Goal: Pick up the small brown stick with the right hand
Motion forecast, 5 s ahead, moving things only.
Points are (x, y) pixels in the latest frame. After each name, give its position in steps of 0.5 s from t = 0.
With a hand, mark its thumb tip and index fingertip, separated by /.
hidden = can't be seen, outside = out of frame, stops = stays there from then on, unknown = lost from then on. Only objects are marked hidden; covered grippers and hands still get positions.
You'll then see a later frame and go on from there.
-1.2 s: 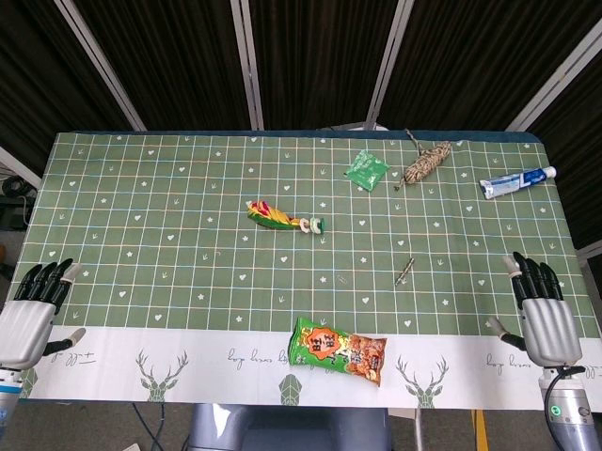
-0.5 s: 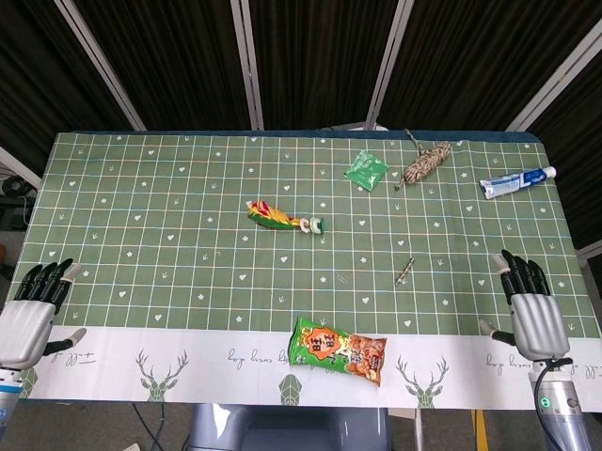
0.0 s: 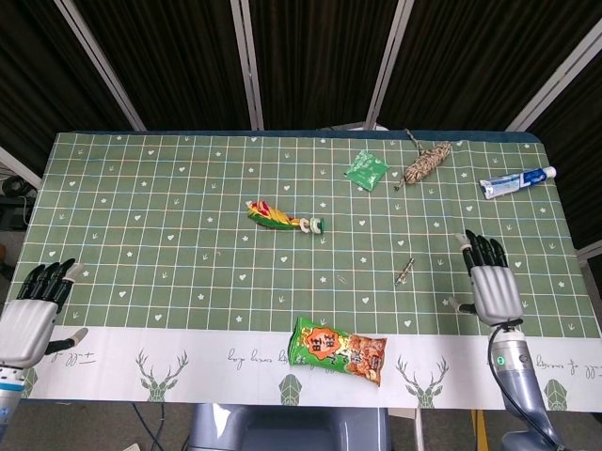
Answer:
right hand: (450, 299)/(458, 235) (430, 292)/(438, 235) (412, 285)/(419, 233) (404, 281)/(412, 231) (397, 277)/(402, 229) (393, 274)/(397, 229) (389, 273)/(394, 232) (393, 271)/(394, 248) (388, 274)/(386, 259) (385, 274)/(384, 263) (385, 274)/(383, 265)

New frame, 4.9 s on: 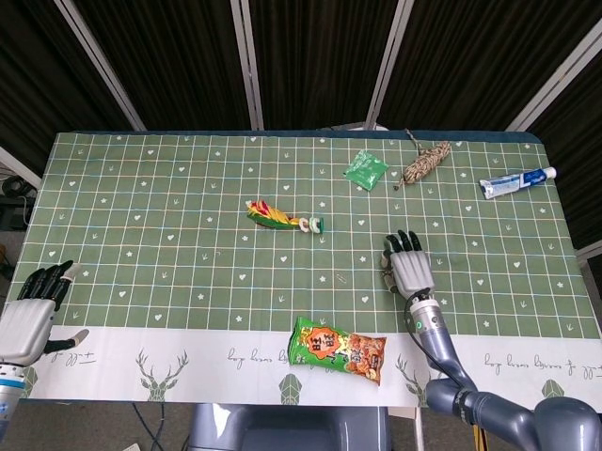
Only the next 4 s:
small brown stick: (397, 269) (396, 269) (396, 269) (395, 266) (391, 259) (386, 253) (378, 257) (366, 266) (359, 270)
right hand: (385, 273)/(383, 265) (384, 274)/(381, 268) (384, 273)/(381, 269) (382, 270)/(381, 266) (377, 263)/(377, 258) (370, 257)/(371, 253) (362, 259)/(363, 255) (350, 269)/(351, 264) (342, 272)/(343, 268)

